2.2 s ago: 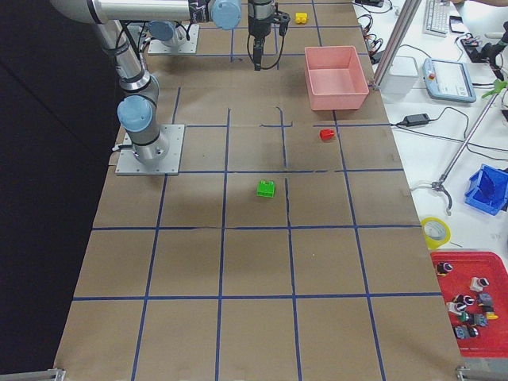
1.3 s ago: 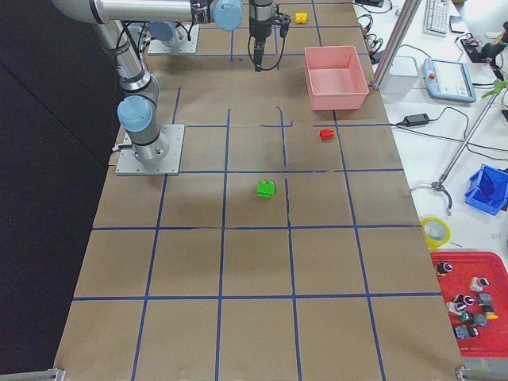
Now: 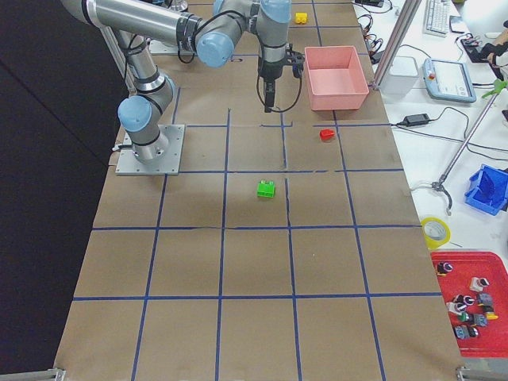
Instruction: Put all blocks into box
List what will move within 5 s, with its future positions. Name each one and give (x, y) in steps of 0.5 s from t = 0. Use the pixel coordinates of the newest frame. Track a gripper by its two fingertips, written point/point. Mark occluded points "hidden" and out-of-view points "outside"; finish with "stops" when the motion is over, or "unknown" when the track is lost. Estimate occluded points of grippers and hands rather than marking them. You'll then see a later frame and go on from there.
green block: (266, 189) (266, 189) (266, 189) (266, 189) (266, 189) (266, 189) (266, 189) (271, 182) (290, 155) (308, 129) (322, 107)
robot's left gripper: outside outside outside outside outside/(264, 3) (260, 3)/(266, 8) (262, 5)/(268, 11) (262, 6)/(267, 12) stops
robot's right gripper: (268, 97)/(268, 115) (269, 137)/(266, 156) (267, 166)/(265, 186) (268, 179)/(265, 198) (269, 177)/(267, 196) (271, 176)/(269, 195) (269, 178)/(268, 196) (268, 182)/(267, 194) (277, 173)/(277, 186) (311, 122)/(314, 134) (333, 65)/(336, 78)

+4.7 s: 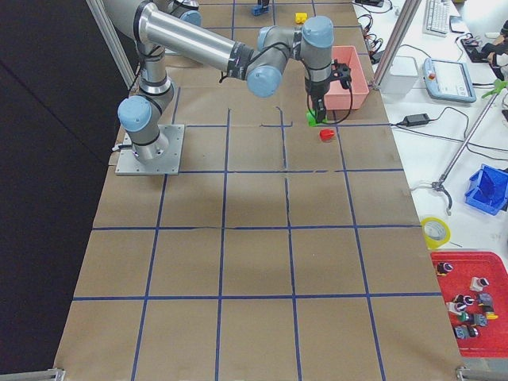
green block: (316, 118) (326, 98) (335, 78) (338, 79) (337, 87) stops
red block: (326, 134) (326, 134) (326, 134) (326, 134) (326, 134) (326, 134) (326, 134) (326, 134) (330, 131) (333, 127) (337, 114)
blue block: (260, 10) hidden hidden hidden hidden hidden hidden (329, 52) hidden hidden hidden
robot's left gripper: (261, 10)/(264, 14) (261, 2)/(265, 6) outside outside outside (320, 5)/(320, 10) (332, 36)/(333, 41) (331, 52)/(333, 58) (332, 40)/(336, 49) (331, 7)/(336, 15) outside
robot's right gripper: (322, 94)/(325, 107) (339, 56)/(342, 69) (343, 50)/(345, 63) (342, 45)/(346, 64) (337, 66)/(342, 85) (330, 96)/(336, 113) (333, 116)/(338, 132) (324, 128)/(329, 143) (321, 131)/(325, 145) (325, 132)/(326, 138) (336, 106)/(338, 113)

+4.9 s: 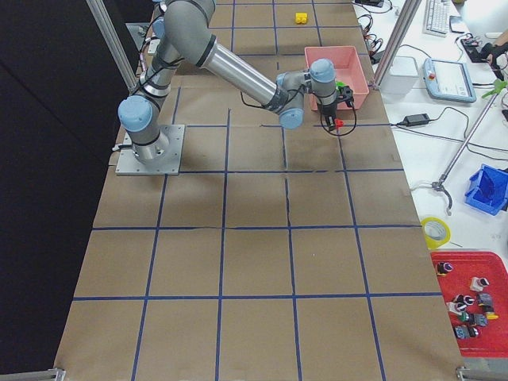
red block: (336, 124) (341, 84) (342, 62) (332, 77) stops
yellow block: (301, 18) (301, 18) (301, 18) (301, 18) hidden hidden hidden hidden hidden hidden (327, 29)
robot's left gripper: outside outside outside (305, 11)/(304, 18) (303, 17)/(302, 24) (303, 18)/(302, 25) (305, 18)/(304, 22) outside/(310, 2) outside (325, 9)/(326, 14) (331, 38)/(333, 44)
robot's right gripper: (334, 116)/(335, 122) (337, 73)/(338, 80) (338, 55)/(339, 63) (336, 48)/(336, 66) (324, 44)/(325, 64) (289, 49)/(294, 68) (254, 47)/(256, 63) (247, 54)/(246, 70) stops

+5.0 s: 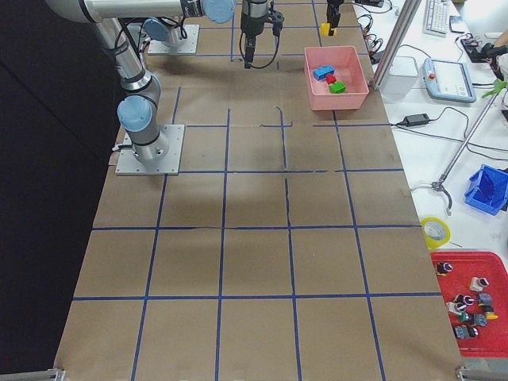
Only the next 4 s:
yellow block: (327, 29) (322, 41) (317, 54) (314, 62) stops
robot's left gripper: (331, 40)/(333, 46) (328, 52)/(330, 59) (328, 41)/(332, 50) (319, 4)/(322, 13) outside outside stops

